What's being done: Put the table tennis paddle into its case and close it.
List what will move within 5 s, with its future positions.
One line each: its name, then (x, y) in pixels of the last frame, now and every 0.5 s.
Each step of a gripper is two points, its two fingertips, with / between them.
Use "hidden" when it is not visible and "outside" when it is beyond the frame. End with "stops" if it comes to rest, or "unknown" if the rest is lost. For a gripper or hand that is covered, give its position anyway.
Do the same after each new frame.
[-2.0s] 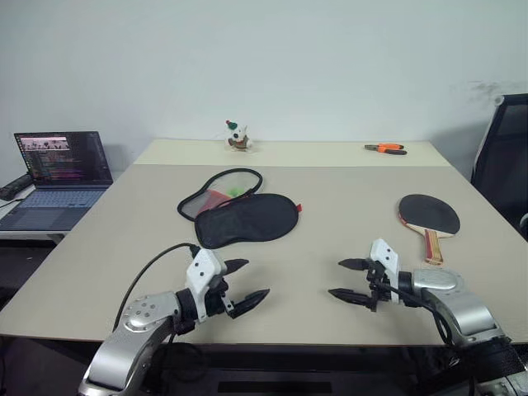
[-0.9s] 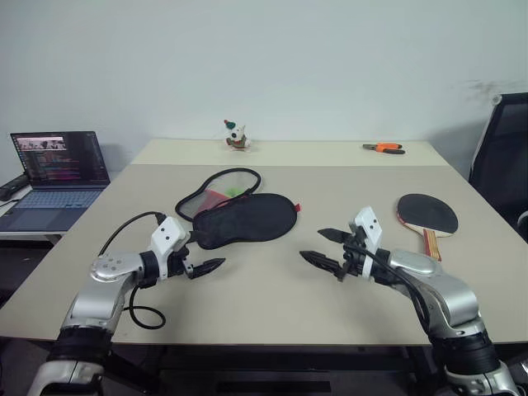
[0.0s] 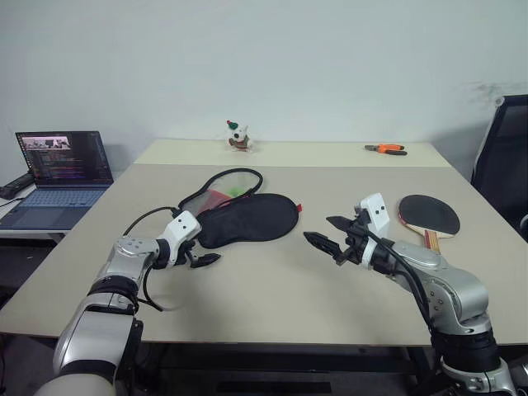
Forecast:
black and red paddle case: (238, 210) (240, 211) (255, 213) (279, 217) (282, 220) (282, 220) (279, 220) (276, 220) (270, 219) (275, 221) (289, 226)
table tennis paddle: (430, 221) (430, 222) (430, 221) (423, 219) (423, 219) (423, 219) (420, 218) (416, 216) (409, 214) stops
green ring zipper pull: (236, 193) (237, 194) (243, 196) (251, 200) (253, 200) (253, 200) (251, 200) (247, 201) (241, 201) (245, 202) (254, 203)
left gripper: (208, 233)/(221, 256) (219, 241)/(226, 251) (251, 245)/(256, 249) (289, 248)/(294, 252) (266, 247)/(272, 254) (210, 234)/(223, 246) (208, 233)/(221, 246) (211, 233)/(224, 247) (212, 239)/(224, 254) (215, 243)/(226, 260) (222, 249)/(232, 267)
right gripper: (326, 218)/(303, 233) (338, 213)/(315, 227) (348, 218)/(326, 233) (355, 232)/(334, 248) (338, 232)/(318, 245) (304, 233)/(290, 246) (303, 238)/(289, 252) (296, 244)/(283, 256) (278, 249)/(271, 255) (291, 251)/(287, 255) (332, 248)/(329, 252)

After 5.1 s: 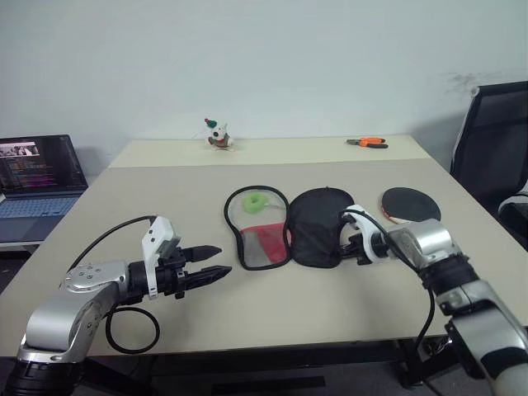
table tennis paddle: (412, 214) (413, 214) (413, 214) (411, 214) (410, 214) (409, 213) (404, 208) (347, 180) (328, 206) (328, 210) (329, 211)
left gripper: (223, 250)/(233, 268) (227, 250)/(237, 268) (231, 246)/(241, 264) (243, 234)/(253, 253) (246, 230)/(255, 250) (246, 229)/(254, 249) (254, 222)/(261, 241) (246, 228)/(254, 247) (248, 226)/(257, 245) (247, 226)/(256, 245) (234, 225)/(243, 239)
right gripper: (337, 247)/(335, 252) (355, 228)/(351, 236) (361, 203)/(349, 218) (403, 202)/(394, 215) (410, 217)/(392, 227) (408, 223)/(398, 228) (407, 221)/(400, 225) (353, 200)/(345, 203) (335, 221)/(327, 225) (336, 222)/(326, 226) (333, 206)/(316, 219)

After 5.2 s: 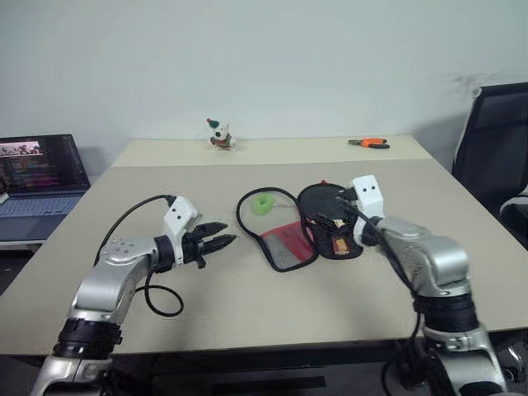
black and red paddle case: (300, 225) (301, 225) (305, 225) (303, 226) (308, 225) (317, 220) (332, 214) (337, 217) (332, 218) (334, 219) (329, 219)
left gripper: (229, 225)/(238, 236) (239, 230)/(243, 234) (254, 231)/(256, 234) (243, 239)/(245, 241) (253, 236)/(255, 238) (279, 218)/(282, 221) (311, 199)/(314, 202) (303, 193)/(305, 196) (271, 205)/(273, 208) (255, 222)/(257, 224) (249, 230)/(250, 234)
right gripper: (332, 198)/(311, 216) (342, 210)/(319, 229) (351, 214)/(328, 235) (351, 217)/(329, 238) (350, 217)/(330, 239) (354, 216)/(334, 237) (369, 211)/(347, 231) (381, 206)/(357, 220) (379, 209)/(355, 217) (354, 222)/(343, 232) (341, 227)/(338, 232)

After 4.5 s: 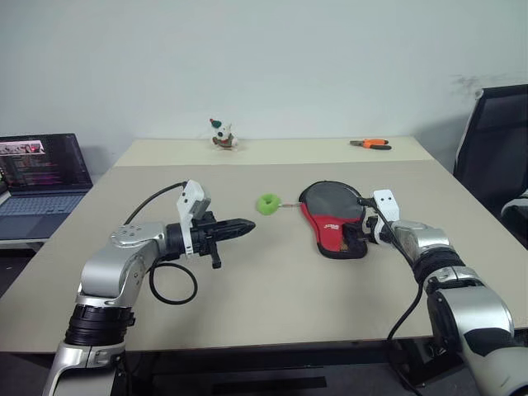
black and red paddle case: (334, 219) (328, 219) (311, 231) (294, 243) (294, 275) (295, 286) (295, 285) stops
table tennis paddle: (334, 211) (328, 211) (311, 221) (295, 231) (294, 262) (295, 272) stops
green ring zipper pull: (268, 204) (263, 205) (258, 207) (252, 208) (252, 225) (250, 234) (250, 234) (252, 234) stops
left gripper: (254, 223)/(256, 225) (248, 231)/(249, 234) (245, 253)/(246, 256) (242, 276)/(243, 279) (242, 298)/(243, 302) (241, 306)/(242, 309) (238, 293)/(239, 296) (234, 268)/(235, 271) (230, 246)/(237, 255) (231, 223)/(249, 236) (241, 225)/(255, 234)
right gripper: (352, 223)/(342, 233) (340, 227)/(337, 232) (321, 240)/(318, 245) (302, 253)/(299, 257) (305, 288)/(303, 293) (307, 298)/(306, 303) (315, 278)/(308, 289) (329, 248)/(315, 270) (313, 248)/(299, 274) (291, 256)/(277, 283) (291, 259)/(277, 285)

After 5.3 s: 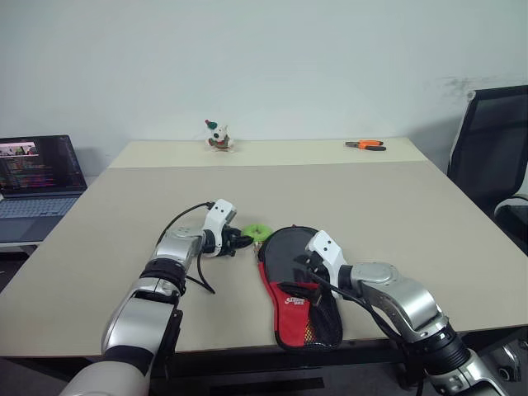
black and red paddle case: (299, 285) (302, 286) (303, 287) (305, 288) (307, 290) (310, 291) (314, 291) (310, 290) (307, 290) stops
table tennis paddle: (299, 271) (301, 272) (302, 273) (304, 274) (307, 276) (310, 277) (314, 277) (310, 276) (307, 275) stops
green ring zipper pull: (257, 233) (262, 233) (274, 222) (289, 209) hidden hidden hidden hidden hidden (315, 224) (313, 224)
left gripper: (248, 235)/(254, 240) (253, 236)/(257, 239) (268, 224)/(271, 227) (286, 209)/(289, 212) (305, 208)/(308, 212) (321, 216)/(324, 219) (337, 223)/(339, 226) (316, 219)/(322, 226) (292, 216)/(302, 230) (277, 220)/(290, 238) (290, 244)/(303, 260)
right gripper: (292, 259)/(277, 285) (284, 260)/(271, 279) (288, 265)/(275, 285) (293, 272)/(280, 293) (297, 277)/(285, 298) (299, 278)/(287, 299) (301, 280)/(290, 300) (310, 269)/(295, 288) (321, 256)/(304, 273) (333, 243)/(314, 258) (345, 229)/(325, 242)

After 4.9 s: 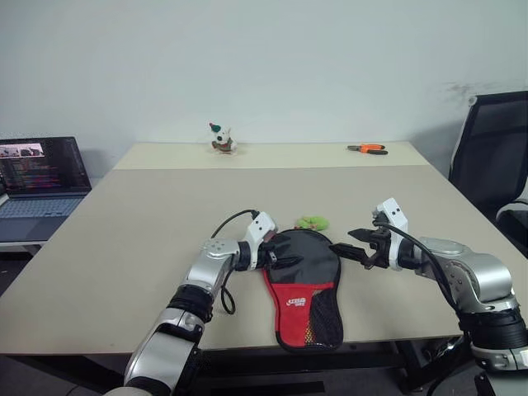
black and red paddle case: (303, 289) (304, 289) (303, 290) (302, 290) (306, 289) (310, 289) (314, 290) (319, 291) (326, 292) stops
table tennis paddle: (303, 275) (304, 275) (303, 275) (302, 275) (306, 275) (310, 275) (314, 276) (319, 277) (325, 278) stops
green ring zipper pull: (313, 224) (314, 224) (312, 224) (309, 222) (318, 223) (334, 225) (351, 228) (367, 277) (384, 334) (370, 348) (356, 361)
left gripper: (290, 243)/(304, 258) (286, 246)/(299, 266) (285, 246)/(299, 266) (285, 244)/(299, 265) (291, 242)/(304, 263) (295, 243)/(308, 264) (299, 245)/(312, 266) (306, 247)/(318, 267) (314, 249)/(325, 269) stops
right gripper: (347, 233)/(328, 247) (334, 212)/(314, 222) (323, 215)/(309, 224) (315, 220)/(309, 226) (323, 223)/(319, 227) (340, 225)/(336, 229) (357, 228)/(354, 231) (376, 276)/(373, 282) (394, 332)/(391, 341) (401, 340)/(394, 353) (408, 347)/(396, 365)

